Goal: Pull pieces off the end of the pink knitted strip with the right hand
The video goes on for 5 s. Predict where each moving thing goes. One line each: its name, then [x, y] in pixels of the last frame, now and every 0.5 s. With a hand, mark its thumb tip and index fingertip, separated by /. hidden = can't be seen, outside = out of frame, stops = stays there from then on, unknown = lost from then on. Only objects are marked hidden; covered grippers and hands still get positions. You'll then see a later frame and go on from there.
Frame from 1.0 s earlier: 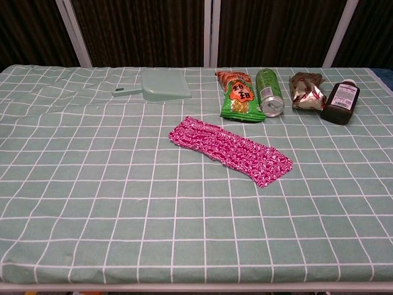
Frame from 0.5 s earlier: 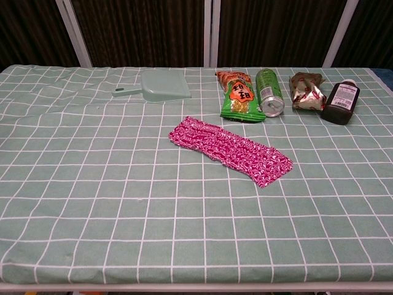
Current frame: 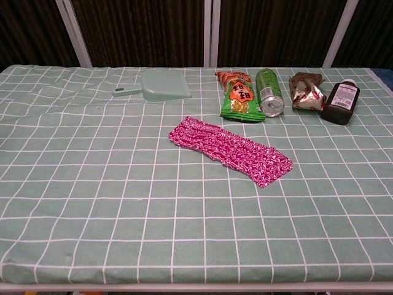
pink patterned card: [269, 167] [269, 167] [269, 167] [269, 167] [269, 167] [269, 167] [271, 167] [289, 164] [322, 163] [339, 163] [339, 163]
right hand: outside outside [371, 184]/[308, 141] [331, 200]/[273, 164] [330, 199]/[275, 163] [324, 199]/[273, 166] [324, 198]/[275, 169] [342, 197]/[293, 167] [377, 195]/[326, 165] [383, 185]/[336, 159] [338, 183]/[289, 155]

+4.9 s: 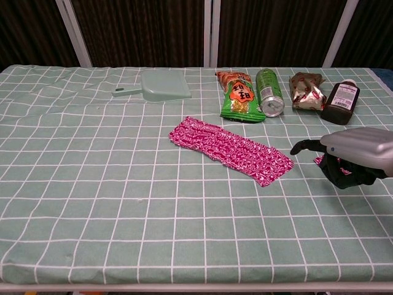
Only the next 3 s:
pink patterned card: [269, 166] [269, 166] [266, 174] [257, 195] [240, 205] stops
right hand: [341, 182]/[291, 154] [325, 189]/[279, 163] [324, 198]/[276, 171] [321, 224]/[266, 193] [295, 229]/[242, 202] [307, 184]/[253, 157] outside

